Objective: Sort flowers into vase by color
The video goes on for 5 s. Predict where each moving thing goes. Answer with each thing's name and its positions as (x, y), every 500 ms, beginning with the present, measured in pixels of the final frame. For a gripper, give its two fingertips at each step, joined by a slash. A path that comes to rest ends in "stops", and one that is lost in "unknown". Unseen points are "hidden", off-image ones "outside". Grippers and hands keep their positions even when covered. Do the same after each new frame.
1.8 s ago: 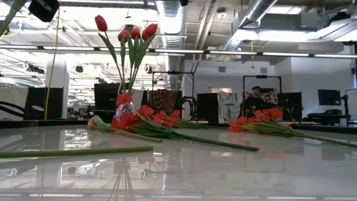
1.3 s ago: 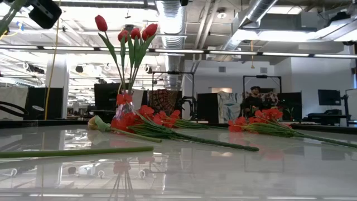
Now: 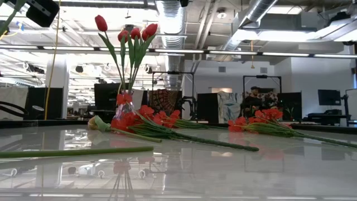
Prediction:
robot's right gripper: outside outside outside outside outside (153, 3)/(160, 24) outside/(160, 10) outside/(142, 7) (58, 1)/(78, 34) outside/(47, 32) outside/(38, 31)

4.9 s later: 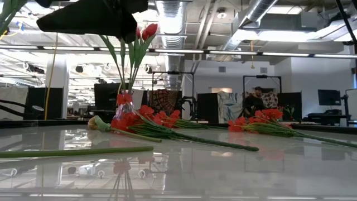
flower with thick green stem: (70, 152) (70, 152) (70, 152) (69, 152) (70, 150) (77, 131) (73, 59) hidden hidden hidden hidden
robot's left gripper: outside (68, 3)/outside (66, 2)/outside (65, 2)/outside (62, 3)/outside (61, 3)/outside (64, 13)/(52, 1) (65, 13)/(53, 1) (63, 12)/outside (62, 12)/outside (64, 6)/outside
robot's right gripper: outside/(43, 26) outside outside outside outside outside outside outside outside outside outside

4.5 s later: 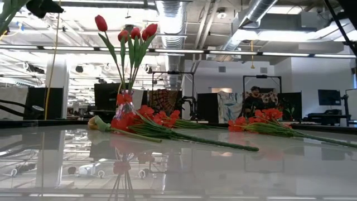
robot's left gripper: (62, 12)/outside (64, 6)/outside outside outside outside outside outside outside outside outside outside

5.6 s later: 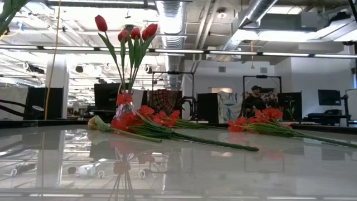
robot's right gripper: outside outside outside outside outside outside outside outside outside (76, 46)/(95, 63) (88, 106)/(109, 110)

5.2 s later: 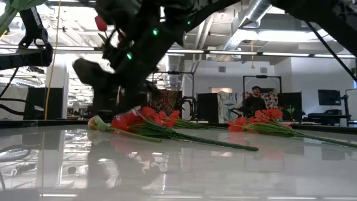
pale orange tulip: (113, 129) (113, 129) (102, 128) (105, 97) hidden hidden hidden hidden hidden hidden hidden
red flower bunch: (156, 128) (165, 128) (170, 129) stops
robot's right gripper: (91, 111)/(112, 113) (106, 127)/(125, 126) (104, 136)/(118, 134) (111, 108)/(111, 108) (154, 35)/(155, 36) outside outside outside outside outside outside

